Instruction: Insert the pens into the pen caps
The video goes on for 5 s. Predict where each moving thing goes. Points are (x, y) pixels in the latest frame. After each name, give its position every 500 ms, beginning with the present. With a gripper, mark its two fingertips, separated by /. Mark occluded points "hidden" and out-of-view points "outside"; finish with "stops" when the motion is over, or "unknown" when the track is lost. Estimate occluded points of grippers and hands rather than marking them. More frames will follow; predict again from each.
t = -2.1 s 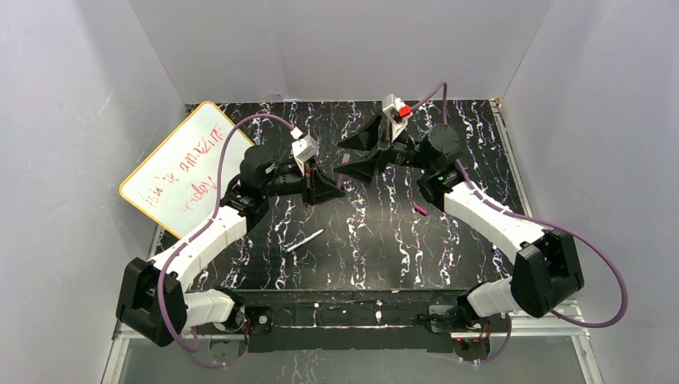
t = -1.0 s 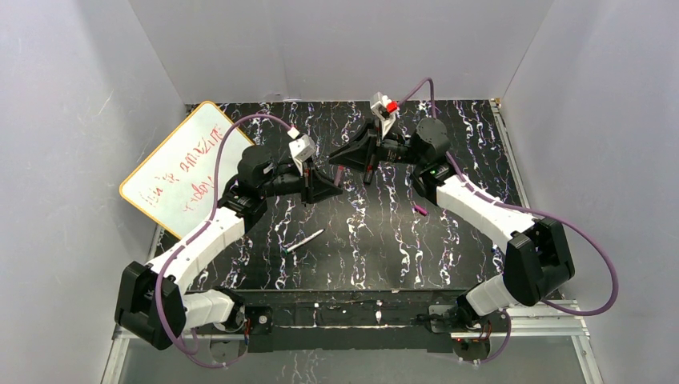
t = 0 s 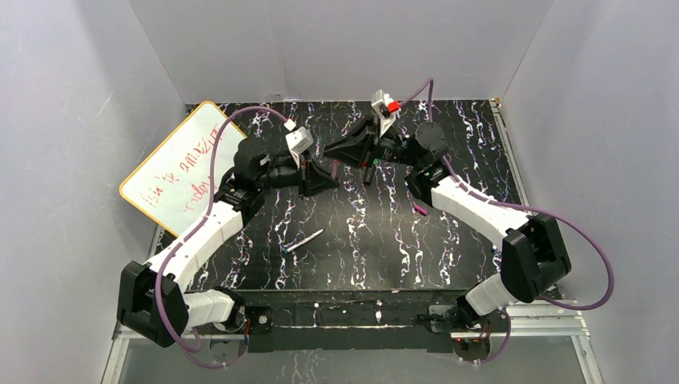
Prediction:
pink pen with translucent cap: (335, 167) (334, 164) (332, 163) (332, 162) (332, 161) (333, 159) (333, 156) (326, 163) (314, 170) hidden hidden
robot's left gripper: (339, 181)/(339, 182) (336, 179)/(337, 180) (336, 178)/(336, 179) (335, 178)/(335, 179) (335, 176)/(335, 177) (336, 174)/(337, 176) (336, 172)/(336, 173) (328, 186)/(329, 187) (308, 187)/(309, 187) (299, 198)/(300, 199) (292, 199)/(302, 201)
robot's right gripper: (323, 154)/(324, 150) (322, 153)/(323, 149) (320, 152)/(321, 148) (321, 153)/(322, 149) (320, 152)/(321, 148) (317, 159)/(318, 155) (317, 161)/(317, 158) (321, 184)/(331, 167) (334, 202)/(343, 174) (345, 211)/(355, 183) (347, 214)/(358, 186)

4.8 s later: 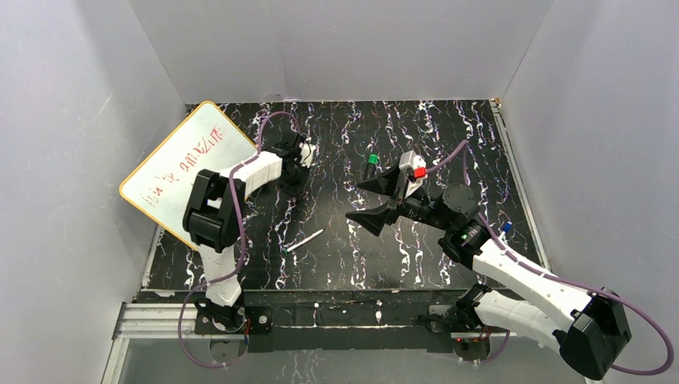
white pen: (304, 241) (304, 241) (304, 241) (304, 241) (304, 241) (305, 239) (315, 221) (332, 190) (334, 193) stops
robot's left gripper: (298, 198)/(300, 198) (292, 198)/(302, 201) (303, 206)/(315, 212) (296, 232)/(306, 238) (294, 243)/(303, 249) (297, 249)/(298, 250) (313, 227)/(313, 227) (333, 203)/(334, 203) (336, 205)/(336, 205) stops
robot's right gripper: (346, 213)/(356, 185) (347, 214)/(358, 186) (347, 214)/(359, 188) (348, 217)/(359, 191) (349, 218)/(361, 191) (350, 218)/(362, 191) (355, 205)/(370, 189) (348, 187)/(355, 180) (341, 180)/(346, 174) (335, 177)/(336, 176) (334, 177)/(334, 177)

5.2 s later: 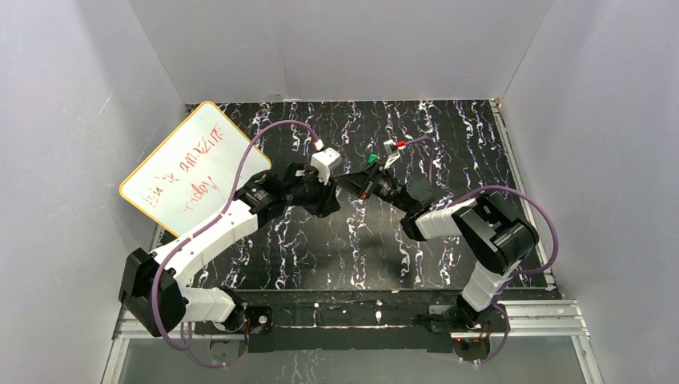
magenta pen cap: hidden hidden hidden (420, 210) (420, 210) (422, 209) (424, 209) (424, 210) (421, 210) (398, 185) (354, 159)
robot's right gripper: (333, 177)/(334, 177) (331, 180)/(332, 180) (377, 171)/(380, 173) (406, 152)/(425, 156) (405, 189)/(419, 181) (413, 204)/(425, 199) (413, 204)/(422, 202) (416, 208)/(424, 206) (417, 206)/(421, 205) (396, 167)/(400, 166) (345, 152)/(349, 151)

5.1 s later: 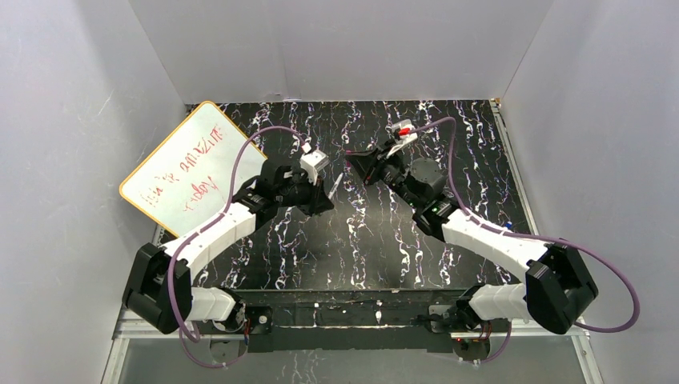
magenta pen cap: (348, 158) (344, 147) (350, 142) (349, 152) (347, 154) stops
robot's right gripper: (348, 154)/(351, 152) (343, 143)/(346, 142) (350, 138)/(353, 137) (350, 150)/(353, 148) (348, 150)/(351, 149) (345, 150)/(349, 149) (342, 152)/(345, 151) (343, 151)/(346, 150) (344, 148)/(347, 147) (344, 150)/(347, 149) (345, 154)/(348, 153)

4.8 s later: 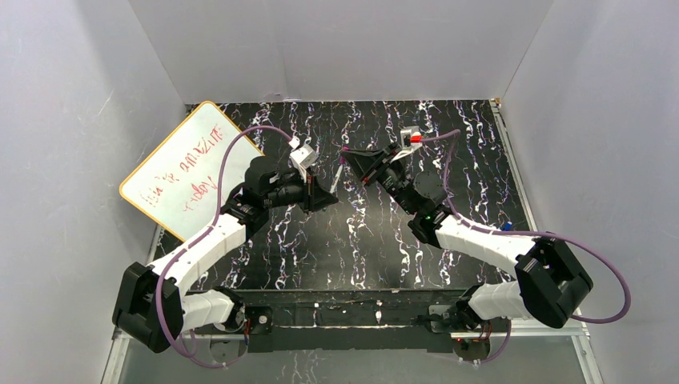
robot's right gripper: (344, 151)/(347, 150) (346, 154)/(349, 152) (347, 151)/(350, 150) (348, 148)/(352, 147) (344, 152)/(347, 151) (339, 162)/(341, 160) (335, 165)/(337, 163) (326, 181)/(334, 173) (331, 168)/(342, 160) (329, 165)/(338, 158) (331, 159)/(335, 156)

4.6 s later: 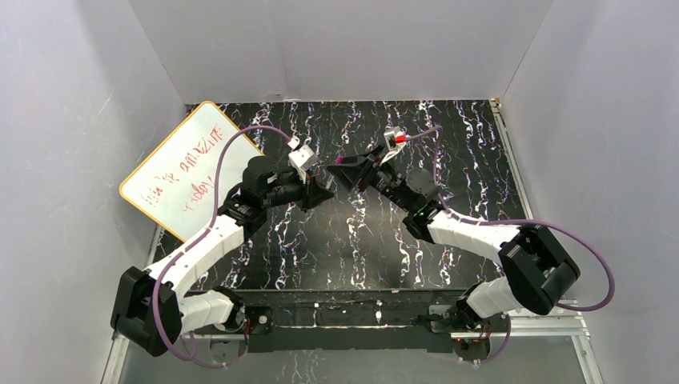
white pen: (331, 178) (330, 178) (329, 178) (329, 177) (330, 175) (330, 174) (330, 174) (329, 173) (329, 172) (328, 171) (326, 145)
magenta pen cap: (338, 162) (338, 163) (337, 164) (337, 164) (337, 161) (338, 159) (338, 159) (339, 158) (340, 156) (340, 155) (333, 129)
robot's left gripper: (333, 193)/(334, 194) (333, 194)/(334, 194) (332, 194)/(333, 194) (332, 187)/(333, 187) (333, 182)/(334, 183) (334, 183)/(334, 183) (334, 181)/(334, 182) (333, 180)/(333, 181) (331, 179)/(332, 180) (330, 178)/(331, 178) (330, 150)/(330, 151)
robot's right gripper: (329, 165)/(338, 158) (331, 159)/(335, 156) (331, 159)/(333, 157) (333, 154)/(335, 152) (334, 151)/(336, 149) (333, 152)/(335, 150) (334, 153)/(336, 151) (336, 155)/(338, 153) (335, 155)/(337, 153) (334, 156)/(336, 154) (324, 208)/(331, 203)

